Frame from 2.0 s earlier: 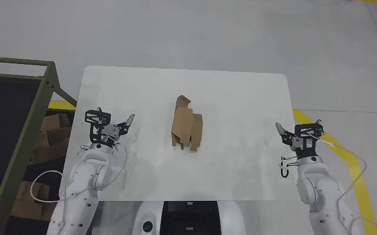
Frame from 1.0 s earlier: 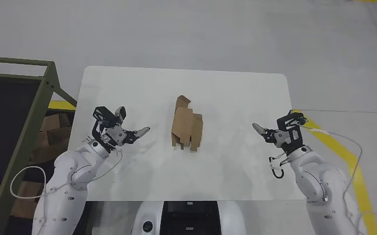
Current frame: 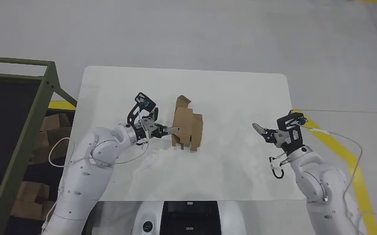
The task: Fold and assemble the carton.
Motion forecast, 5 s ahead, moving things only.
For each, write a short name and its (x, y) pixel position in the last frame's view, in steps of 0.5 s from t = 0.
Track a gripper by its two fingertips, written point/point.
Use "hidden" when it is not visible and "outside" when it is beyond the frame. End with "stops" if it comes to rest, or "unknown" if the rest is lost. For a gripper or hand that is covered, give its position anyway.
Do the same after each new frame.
brown cardboard carton: (187, 125) (187, 125) (187, 125) (187, 125) (189, 128) (191, 128) (194, 126) (195, 122) (192, 122) (189, 122) (185, 122)
robot's left gripper: (157, 111)/(179, 131) (164, 119)/(186, 130) (170, 119)/(189, 126) (180, 122)/(181, 122) (183, 124)/(183, 124) (184, 126)/(184, 126) (187, 123)/(187, 123) (187, 121)/(187, 121) (178, 117)/(178, 117) (175, 116)/(175, 116) (174, 121)/(174, 121)
robot's right gripper: (251, 125)/(285, 112) (251, 125)/(285, 112) (251, 125)/(285, 112) (251, 125)/(285, 112) (251, 125)/(285, 112) (251, 125)/(285, 112) (251, 125)/(285, 112) (249, 126)/(282, 113) (233, 131)/(260, 113) (229, 132)/(254, 114) (224, 130)/(233, 113)

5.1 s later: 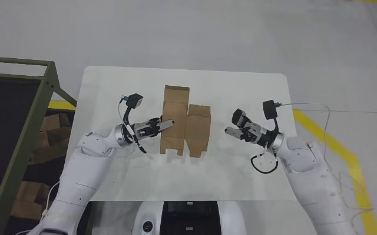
brown cardboard carton: (184, 122) (185, 122) (186, 123) (186, 123) (186, 123) (189, 121) (188, 129) (187, 134) (186, 137) stops
robot's left gripper: (174, 121)/(174, 122) (174, 122)/(174, 122) (175, 123)/(175, 123) (175, 123)/(175, 123) (175, 123)/(175, 123) (173, 118)/(172, 122) (166, 113)/(153, 121) (168, 116)/(155, 122) (168, 112)/(157, 120) (172, 112)/(167, 116) (171, 114)/(171, 114)
robot's right gripper: (225, 131)/(231, 114) (225, 132)/(229, 114) (216, 139)/(212, 121) (203, 142)/(199, 127) (193, 136)/(192, 132) (195, 131)/(195, 131) (199, 134)/(199, 134) (198, 140)/(198, 140) (196, 143)/(196, 143) stops

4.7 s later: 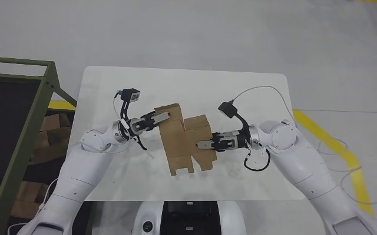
brown cardboard carton: (185, 140) (186, 140) (184, 135) (182, 131) (183, 126) (182, 123) (177, 126) (177, 126) (178, 122) (177, 118) (173, 114)
robot's left gripper: (172, 113)/(169, 115) (171, 114)/(171, 114) (167, 111)/(167, 111) (167, 109)/(167, 109) (172, 105)/(172, 105) (172, 102)/(171, 102) (171, 101)/(171, 101) (173, 102)/(173, 102) (172, 99)/(172, 99) (167, 94)/(167, 94) (160, 88)/(160, 88)
robot's right gripper: (195, 145)/(195, 145) (196, 144)/(196, 144) (212, 143)/(212, 123) (212, 152)/(213, 126) (195, 159)/(206, 126) (187, 163)/(199, 128) (181, 171)/(191, 133) (182, 172)/(192, 135) (182, 172)/(192, 135) (188, 167)/(201, 130) (200, 161)/(214, 129)

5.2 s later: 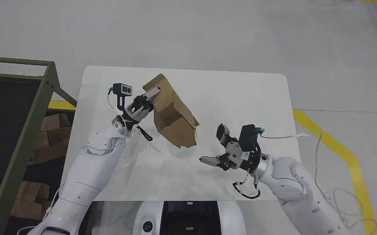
brown cardboard carton: (172, 112) (172, 108) (174, 105) (174, 104) (174, 104) (174, 105) (180, 106) (182, 116) (184, 128) (187, 135) (185, 136)
robot's left gripper: (160, 88)/(160, 88) (157, 83)/(156, 83) (159, 79)/(159, 79) (160, 79)/(160, 78) (160, 79)/(160, 79) (160, 79)/(159, 79) (167, 83)/(155, 76) (144, 85)/(113, 69) (144, 94)/(108, 79) (142, 102)/(107, 84) (148, 112)/(119, 99)
robot's right gripper: (200, 161)/(214, 129) (204, 161)/(214, 129) (206, 164)/(203, 133) (194, 152)/(193, 131) (193, 139)/(192, 129) (192, 133)/(192, 131) (197, 131)/(197, 130) (203, 138)/(203, 137) (208, 144)/(208, 144) (207, 149)/(207, 149) (205, 149)/(205, 149)

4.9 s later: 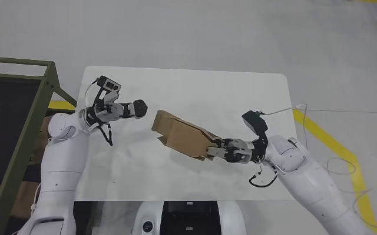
brown cardboard carton: (185, 136) (184, 138) (184, 140) (183, 141) (181, 142) (179, 140) (178, 137) (177, 133) (177, 129) (178, 125) (178, 126)
robot's left gripper: (147, 108)/(115, 92) (160, 129)/(140, 125) (159, 130)/(138, 125) (166, 140)/(149, 134) (170, 142)/(152, 135) (178, 141)/(168, 139) (177, 141)/(177, 141) (175, 131)/(175, 131) (174, 128)/(174, 128) (177, 126)/(177, 126) (178, 127)/(178, 127)
robot's right gripper: (206, 150)/(206, 149) (204, 147)/(204, 147) (203, 149)/(203, 149) (204, 149)/(204, 148) (201, 150)/(201, 149) (198, 146)/(198, 146) (198, 144)/(198, 144) (210, 149)/(201, 129) (223, 156)/(213, 124) (219, 160)/(208, 123) (216, 159)/(201, 121)

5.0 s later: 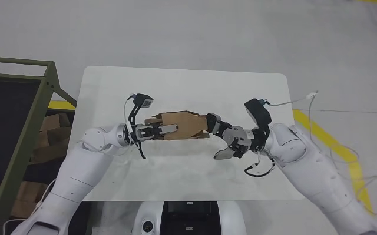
brown cardboard carton: (178, 126) (178, 125) (178, 127) (178, 126) (178, 121) (176, 114) (177, 117) (178, 121) (180, 125) (181, 130) (181, 127)
robot's left gripper: (178, 127)/(178, 127) (181, 127)/(181, 127) (183, 129)/(182, 129) (183, 129)/(183, 129) (180, 123)/(180, 123) (175, 116)/(175, 116) (177, 120)/(177, 120) (178, 123)/(178, 123) (181, 127)/(181, 127) stops
robot's right gripper: (216, 159)/(201, 121) (203, 174)/(189, 131) (180, 170)/(178, 124) (177, 167)/(177, 123) (187, 161)/(187, 114) (214, 179)/(205, 127) (210, 175)/(198, 128) (209, 172)/(198, 127) (208, 171)/(195, 127) (204, 177)/(187, 134) (211, 172)/(195, 127)

